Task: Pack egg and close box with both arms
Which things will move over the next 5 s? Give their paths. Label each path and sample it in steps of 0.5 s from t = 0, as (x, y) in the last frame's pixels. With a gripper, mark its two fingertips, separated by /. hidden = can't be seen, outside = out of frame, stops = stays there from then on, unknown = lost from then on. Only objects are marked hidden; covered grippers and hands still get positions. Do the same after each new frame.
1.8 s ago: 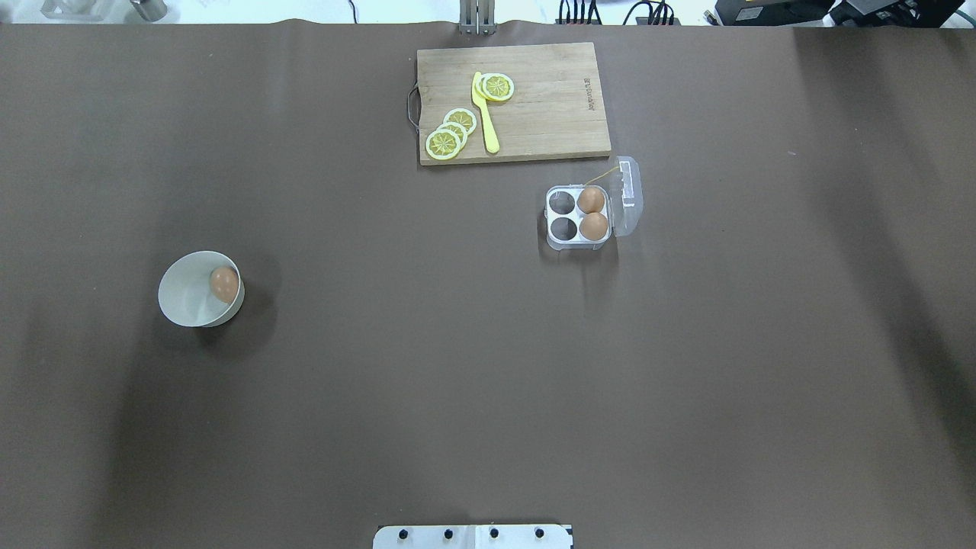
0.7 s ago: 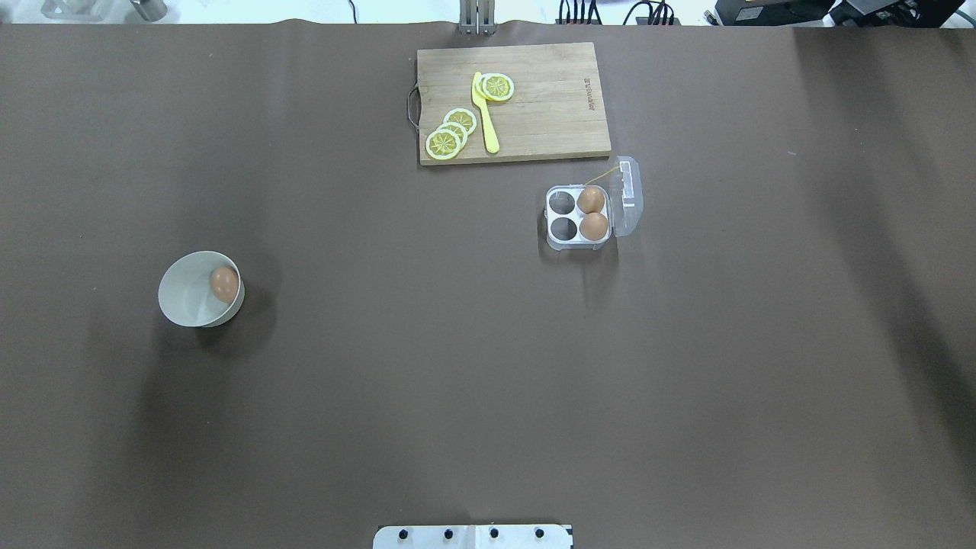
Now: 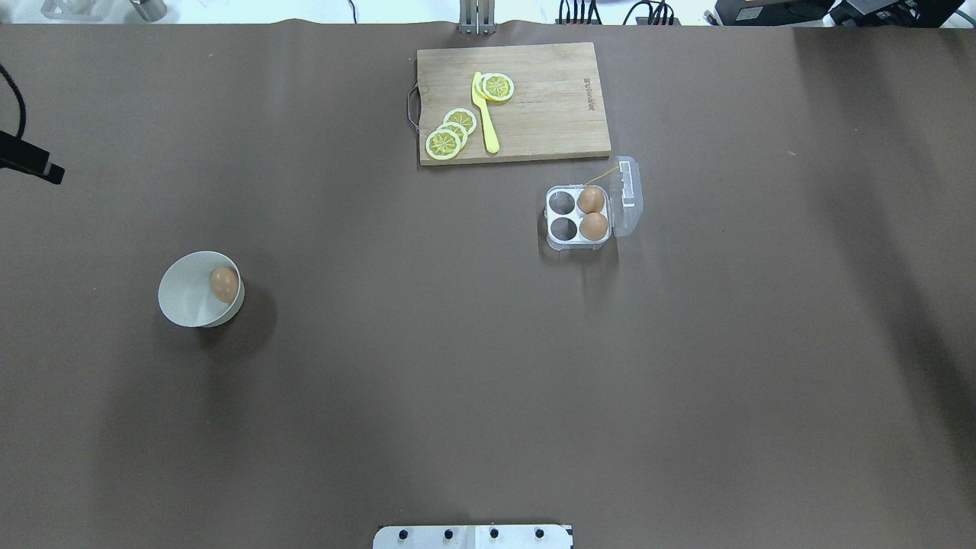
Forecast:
robot's left gripper: (2, 171)/(60, 180) (80, 189)/(143, 194) (126, 225)/(187, 233) (151, 251)/(209, 260) (167, 256)/(221, 265) (174, 260)/(227, 267) (161, 284)/(215, 289) (147, 291)/(203, 291) (164, 285)/(221, 281) (178, 294)/(232, 290) (183, 295)/(233, 292)

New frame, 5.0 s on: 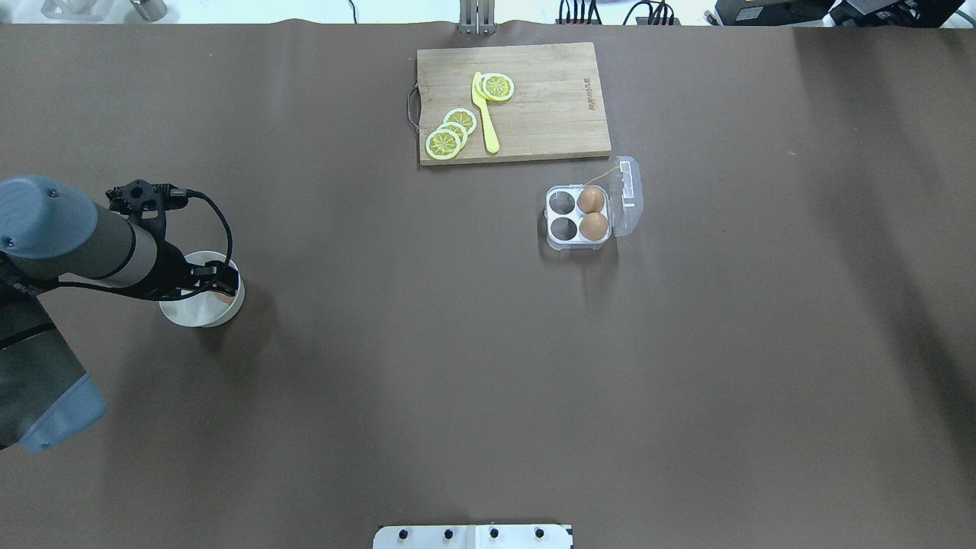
brown egg: (224, 285) (226, 289) (226, 290) (226, 290) (225, 290) (223, 290) (220, 290) (220, 289) (220, 288) (219, 288) (200, 275)
robot's left gripper: (183, 295)/(233, 292) (188, 294)/(238, 291) (189, 293)/(238, 291) (187, 293)/(237, 290) (188, 292)/(237, 289) (187, 293)/(236, 290) (191, 292)/(238, 290) (200, 291)/(239, 289) (208, 290)/(236, 289) (208, 289)/(236, 288) (189, 277)/(218, 275)

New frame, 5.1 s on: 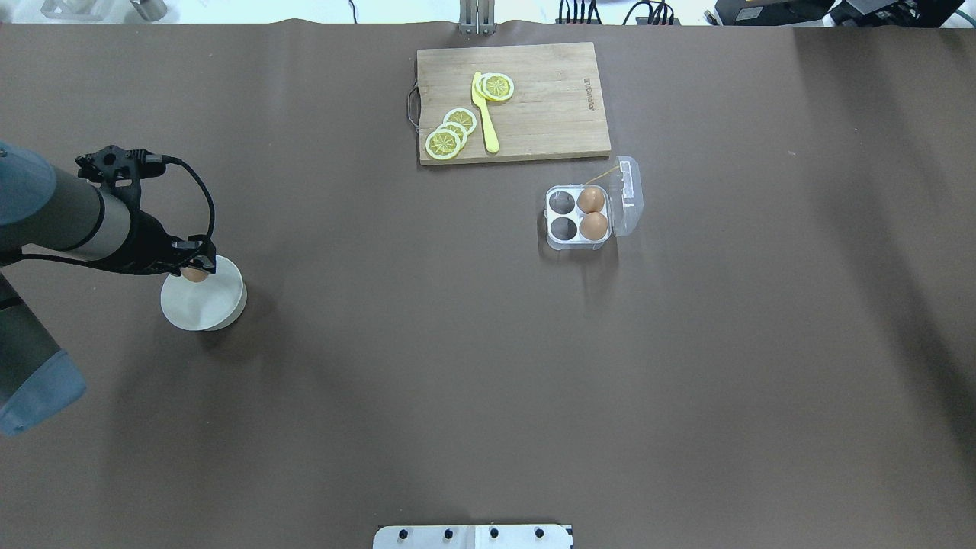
brown egg: (194, 270) (214, 249) (281, 217) (387, 207) (467, 204) (510, 204) (542, 187) (553, 198) (555, 213) (559, 219) (564, 218)
robot's left gripper: (185, 272)/(215, 270) (223, 237)/(254, 234) (304, 208)/(334, 206) (394, 205)/(424, 204) (470, 204)/(499, 205) (508, 199)/(537, 202) (520, 189)/(547, 195) (533, 195)/(560, 203) (536, 208)/(562, 218) (541, 212)/(566, 223) (547, 206)/(573, 217)

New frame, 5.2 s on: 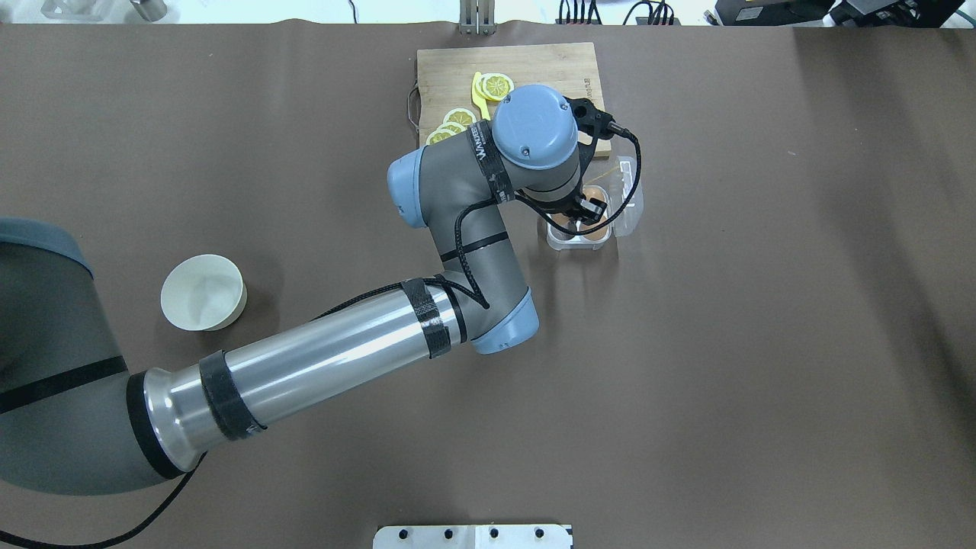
robot's left gripper: (548, 206)/(573, 217) (542, 205)/(580, 222) (528, 195)/(580, 218) (422, 187)/(475, 207) (285, 165)/(343, 182) (113, 136)/(176, 145) outside/(49, 161) outside/(1, 197) stops
robot's right gripper: outside outside outside outside outside outside outside outside (936, 203)/outside (836, 199)/(879, 197) (755, 195)/(787, 193)

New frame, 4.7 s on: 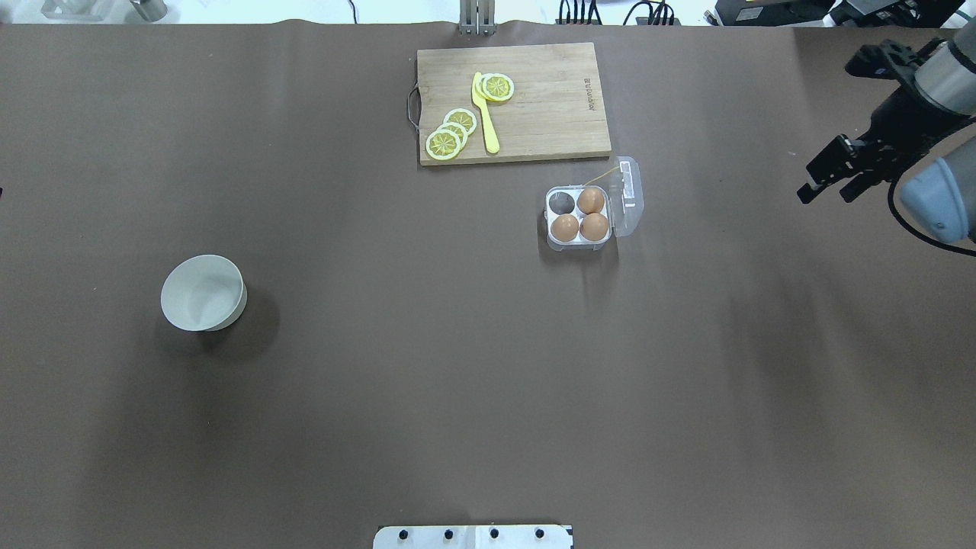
robot's right gripper: (799, 197)/(840, 195) (735, 192)/(762, 190) (695, 186)/(711, 184) (663, 187)/(666, 187) (647, 191)/(647, 191) (625, 184)/(625, 184) (587, 172)/(588, 172) (602, 125)/(619, 125) (711, 107)/(758, 107) (860, 110)/(909, 107) outside

